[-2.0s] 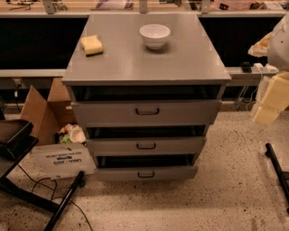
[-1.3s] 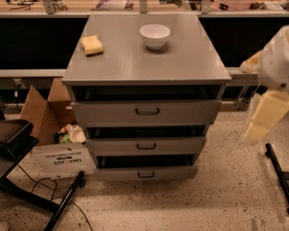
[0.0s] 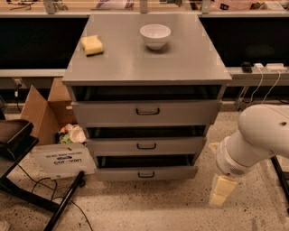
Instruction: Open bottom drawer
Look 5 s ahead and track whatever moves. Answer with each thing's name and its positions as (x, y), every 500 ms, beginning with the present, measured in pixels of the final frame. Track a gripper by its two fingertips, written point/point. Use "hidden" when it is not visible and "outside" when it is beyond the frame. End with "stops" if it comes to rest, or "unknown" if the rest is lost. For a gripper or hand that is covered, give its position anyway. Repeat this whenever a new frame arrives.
robot gripper with yellow fingers: (214, 204)/(210, 146) (214, 206)/(209, 150) (210, 211)/(205, 159) (199, 206)/(195, 159) (187, 202)/(183, 160) (188, 202)/(184, 161) (186, 200)/(183, 162) (183, 197)/(180, 165) (178, 193)/(176, 163) (175, 188)/(174, 163) (171, 183)/(172, 162)

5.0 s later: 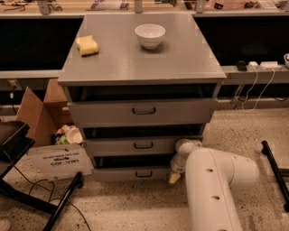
gray drawer with black handle: (144, 168) (144, 170) (144, 173) (144, 173) (144, 173) (144, 173) (144, 173) (144, 173) (144, 176) (144, 180) (144, 182)
robot gripper with yellow fingers: (171, 183)/(172, 162) (173, 178)/(174, 162) (177, 181)/(177, 165) (177, 181)/(177, 165) (177, 181)/(177, 165) (177, 186)/(177, 165) (179, 191)/(177, 164) (181, 198)/(180, 173) (183, 198)/(182, 178) (186, 197)/(185, 181) (192, 200)/(190, 184)

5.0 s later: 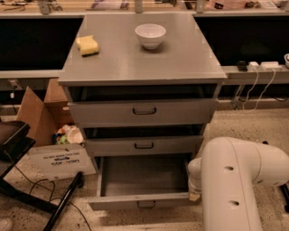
gray drawer with black handle: (144, 182) (144, 183) (144, 183) (144, 183) (144, 183) (144, 183) (144, 183) (145, 183) (145, 184) (145, 187) (144, 189)
robot gripper with yellow fingers: (192, 200)/(190, 184) (198, 202)/(195, 185) (203, 206)/(200, 188) (199, 212)/(194, 189) (189, 213)/(183, 187) (176, 212)/(170, 183) (167, 212)/(158, 176) (169, 214)/(161, 180) (173, 218)/(168, 193) (175, 218)/(172, 196) (177, 218)/(176, 200)

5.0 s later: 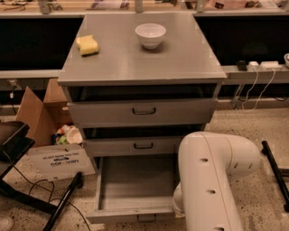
robot gripper with yellow fingers: (177, 218)/(176, 200) (178, 218)/(177, 200) (179, 218)/(177, 200) (180, 219)/(178, 202) (182, 221)/(180, 203) (182, 222)/(180, 203) (183, 223)/(181, 205) (184, 224)/(182, 206) (185, 226)/(183, 208) stops

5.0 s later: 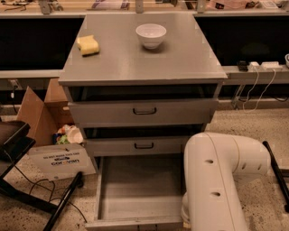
gray drawer with black handle: (145, 194) (145, 195) (145, 195) (145, 197) (145, 202) (146, 205) stops
robot gripper with yellow fingers: (185, 227)/(183, 208) (186, 229)/(184, 210) (186, 229)/(183, 209) (187, 229)/(183, 210) (190, 229)/(186, 218) outside outside outside outside outside outside

